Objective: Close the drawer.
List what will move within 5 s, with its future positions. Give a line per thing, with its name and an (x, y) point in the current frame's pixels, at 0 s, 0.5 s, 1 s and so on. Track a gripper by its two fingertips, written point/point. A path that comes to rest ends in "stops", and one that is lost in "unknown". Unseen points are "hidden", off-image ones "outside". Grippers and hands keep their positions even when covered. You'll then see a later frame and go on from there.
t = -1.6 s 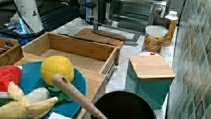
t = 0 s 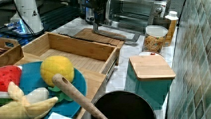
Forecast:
wooden drawer with black handle: (73, 57) (73, 57) (73, 57) (73, 57) (72, 58) (62, 69) (51, 80) (49, 83) (46, 86) stops
black robot gripper: (97, 23)/(99, 22) (93, 30)/(94, 29) (90, 34)/(92, 33) (88, 38)/(90, 36) (86, 41)/(88, 40) (79, 50)/(82, 48) (73, 58)/(75, 57) (71, 61)/(73, 59) (69, 64)/(72, 62) stops

